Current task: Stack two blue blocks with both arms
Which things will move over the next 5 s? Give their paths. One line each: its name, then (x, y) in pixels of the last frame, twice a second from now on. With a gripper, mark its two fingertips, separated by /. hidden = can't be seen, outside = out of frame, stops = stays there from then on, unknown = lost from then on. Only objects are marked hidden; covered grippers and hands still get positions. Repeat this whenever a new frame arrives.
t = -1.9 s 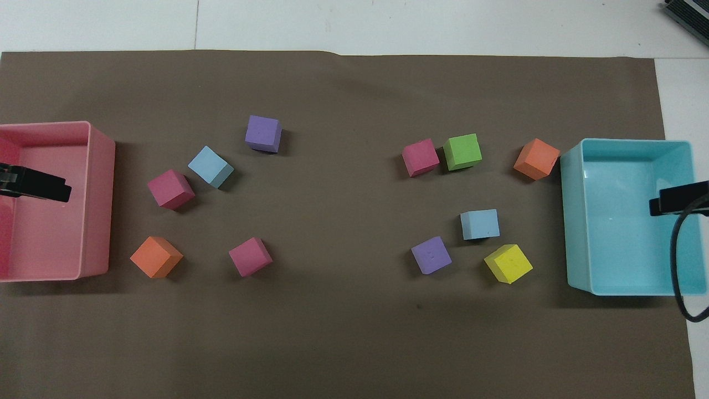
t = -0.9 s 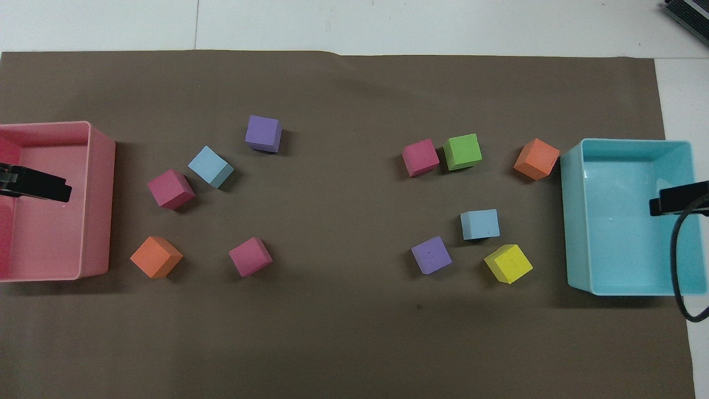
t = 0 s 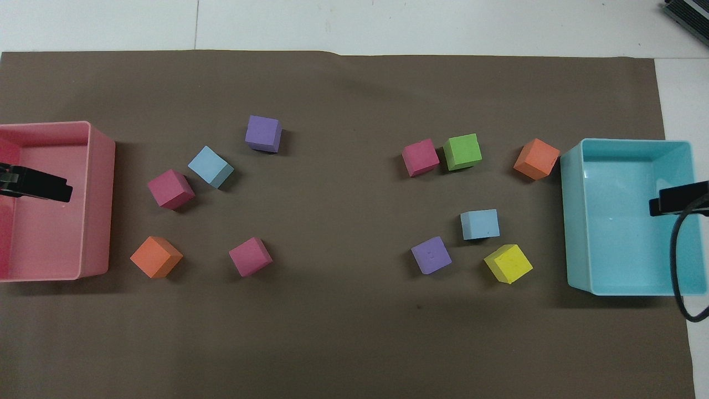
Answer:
robot's right gripper: outside/(656, 207) outside/(656, 207) outside/(656, 207) outside/(644, 212) (668, 212)/(604, 214) (622, 203)/(563, 204) (575, 209)/(524, 210) (533, 217)/(488, 217) (523, 224)/(481, 224) (505, 223)/(465, 224) (500, 233)/(462, 234)

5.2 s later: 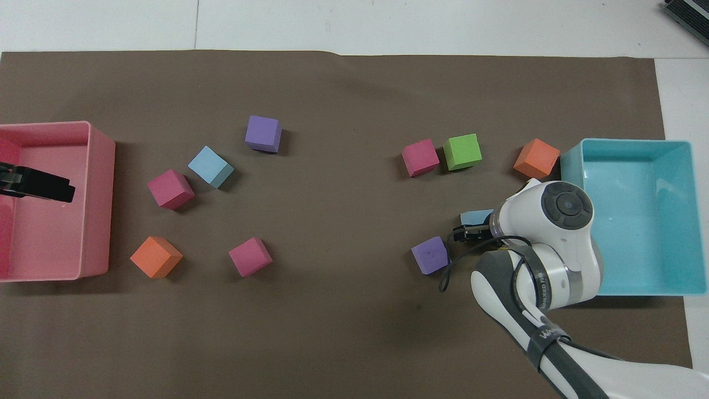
light blue block: (480, 224) (482, 223) (488, 217) (503, 206) (517, 196) (464, 173) (408, 172) hidden hidden hidden hidden
robot's right gripper: (499, 234)/(461, 235) (494, 236)/(465, 238) (491, 232)/(469, 233) (517, 226)/(495, 226) (526, 215)/(502, 216) (469, 192)/(445, 193) (411, 192)/(387, 191) (361, 200)/(339, 200) (348, 208)/(328, 209) (346, 223)/(326, 224) (350, 229)/(330, 230)

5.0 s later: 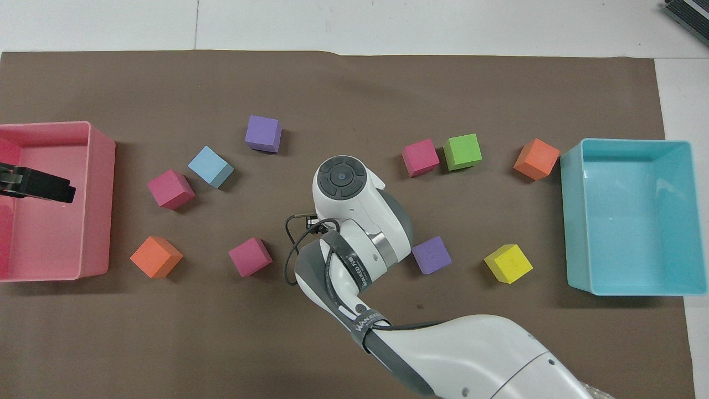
robot's left gripper: (65, 193)/outside (65, 194)/outside (66, 192)/outside (109, 159)/(48, 168) (152, 137)/(104, 159) (204, 127)/(169, 155) (212, 138)/(182, 166) (221, 150)/(191, 177) (223, 155)/(195, 181) (218, 160)/(201, 176) (215, 157)/(199, 173)
robot's right gripper: (350, 229)/(330, 230) (360, 220)/(321, 221) (386, 190)/(342, 187) (454, 182)/(406, 178) (530, 173)/(478, 167) (597, 176)/(543, 172) (559, 182)/(517, 178) (489, 187)/(460, 183) (421, 205)/(406, 203) (389, 207)/(389, 207) (372, 211)/(372, 211)

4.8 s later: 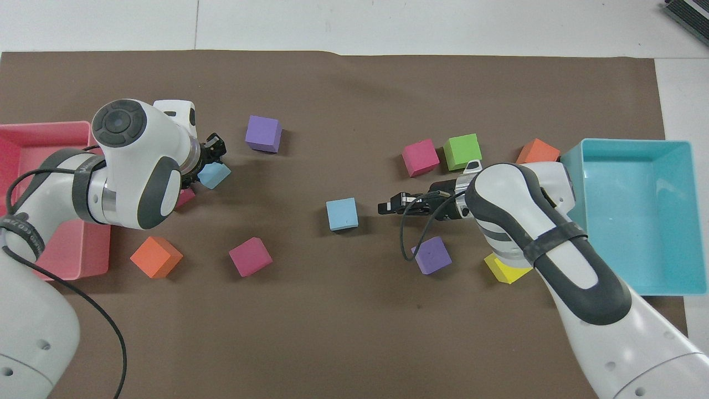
light blue block: (209, 170) (204, 161) (185, 170) (188, 180) (239, 196) (290, 209) hidden hidden hidden hidden hidden
robot's left gripper: (216, 159)/(199, 175) (210, 149)/(193, 165) (193, 156)/(172, 170) (196, 168)/(170, 178) (251, 189)/(223, 194) (307, 211)/(281, 213) (349, 211)/(324, 215) (358, 208)/(333, 213) stops

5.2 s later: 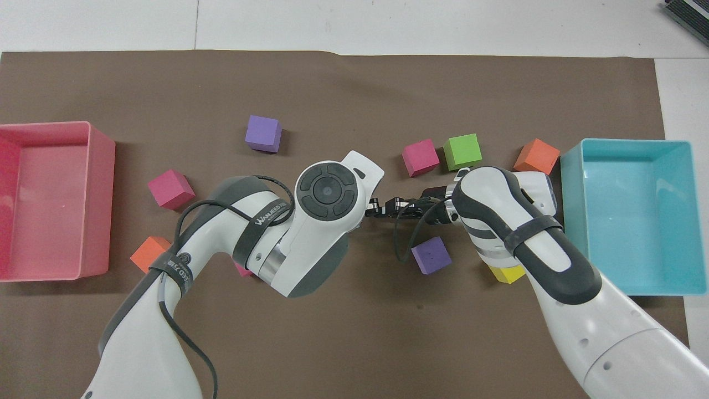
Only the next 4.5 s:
robot's left gripper: (354, 211)/(330, 216) (354, 212)/(330, 216) (355, 211)/(329, 216) (362, 208)/(323, 215) (351, 207)/(307, 215) (275, 221)/(225, 222) (195, 201)/(141, 197) (134, 177)/(72, 173) (100, 176)/(36, 171) (95, 199)/(30, 189)
robot's right gripper: (375, 213)/(374, 213) (375, 213)/(374, 213) (375, 213)/(374, 212) (376, 211)/(375, 211) (377, 208)/(377, 208) (391, 197)/(390, 197) (427, 189)/(408, 183) (471, 187)/(437, 182) (532, 195)/(491, 193) (596, 192)/(548, 187)

